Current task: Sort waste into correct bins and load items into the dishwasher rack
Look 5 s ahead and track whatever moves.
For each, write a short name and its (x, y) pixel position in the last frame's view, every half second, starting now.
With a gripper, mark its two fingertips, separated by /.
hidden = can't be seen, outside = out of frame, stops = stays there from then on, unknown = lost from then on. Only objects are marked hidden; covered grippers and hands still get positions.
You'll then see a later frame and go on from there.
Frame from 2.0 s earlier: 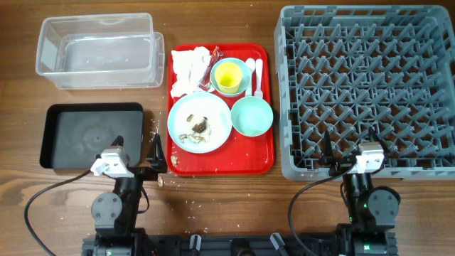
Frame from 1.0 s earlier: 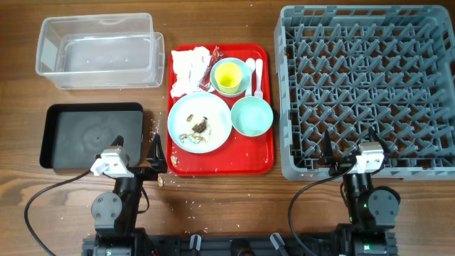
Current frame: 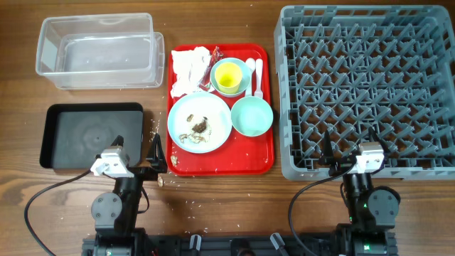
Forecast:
robot's left gripper: (122, 137)/(156, 135) (122, 137)/(156, 135) (122, 137)/(156, 135) (164, 142)/(185, 151) (172, 142)/(191, 159) (158, 135)/(184, 144) (149, 115)/(179, 109) (155, 113)/(183, 105) (149, 84)/(182, 73) (166, 50)/(187, 46) (181, 70)/(198, 68)

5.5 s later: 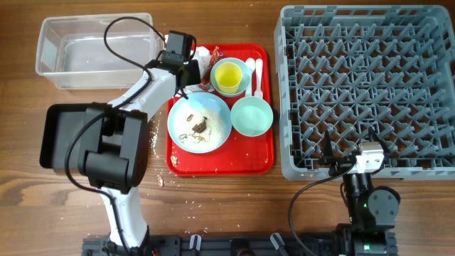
large white napkin: (186, 73) (187, 73) (187, 69) (158, 38) (121, 46) (107, 53) stops
robot's left gripper: (181, 74)/(193, 73) (186, 78)/(186, 78) (183, 68)/(183, 68) (150, 34)/(150, 34) (83, 45)/(96, 29) (130, 45)/(135, 40) (181, 67)/(194, 60) (180, 52)/(195, 47) (182, 55)/(193, 53) (190, 68)/(201, 67) (192, 69)/(192, 69)

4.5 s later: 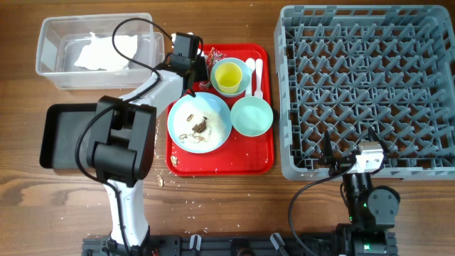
small crumpled white napkin: (195, 63) (195, 63) (175, 31) (153, 43) (135, 53) stops
robot's left gripper: (190, 69)/(201, 67) (191, 68)/(191, 68) (140, 34)/(141, 33) (137, 41)/(149, 31) (189, 61)/(204, 57) (192, 72)/(206, 68) (196, 75)/(208, 72) (198, 69)/(198, 69) (194, 56)/(194, 56) (190, 70)/(205, 67) (192, 66)/(207, 65)

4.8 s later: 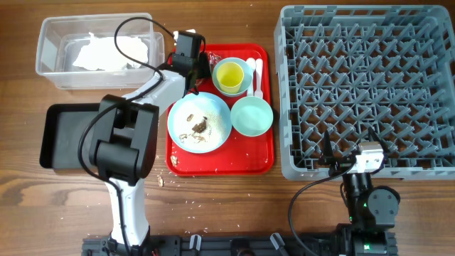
red wrapper: (207, 67) (206, 65) (196, 66) (189, 66) (189, 66) (190, 63) (157, 64) (114, 66) (89, 67) stops
robot's left gripper: (192, 64)/(206, 62) (200, 66)/(200, 66) (187, 50)/(187, 50) (175, 45)/(192, 42) (177, 61)/(196, 60) (188, 65)/(188, 65) (118, 30)/(118, 30) (95, 56)/(106, 25) (82, 110)/(98, 71) (63, 141)/(80, 99) (49, 152)/(59, 109)

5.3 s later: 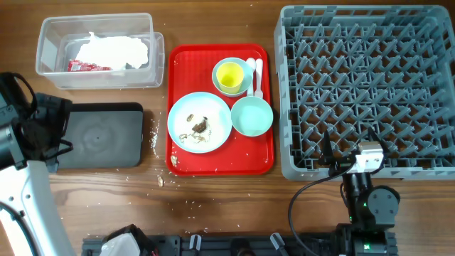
robot's right gripper: (327, 132)/(368, 128) (327, 132)/(368, 128) (318, 134)/(358, 126) (311, 150)/(314, 135) (329, 123)/(339, 101) (252, 53)/(273, 45) (228, 67)/(264, 53) (221, 44)/(255, 39) (204, 74)/(225, 69) (210, 80)/(224, 76) (214, 81)/(222, 78)

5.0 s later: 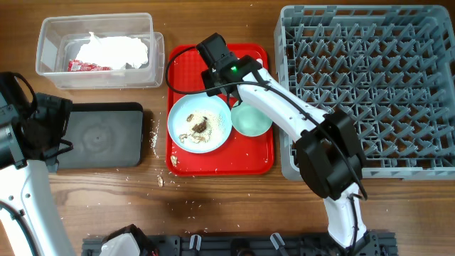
yellow cup: hidden hidden (330, 51) (347, 70) (340, 76) (353, 74) (348, 77) (357, 79) (363, 86) stops
robot's right gripper: (214, 81)/(222, 78) (218, 70)/(219, 70) (370, 53)/(370, 53) (355, 59)/(355, 60) (355, 67)/(355, 68) (365, 65)/(365, 65) (364, 71)/(364, 71) (379, 90)/(380, 91) (385, 63)/(391, 67) (371, 69)/(371, 69) (355, 74)/(356, 74)

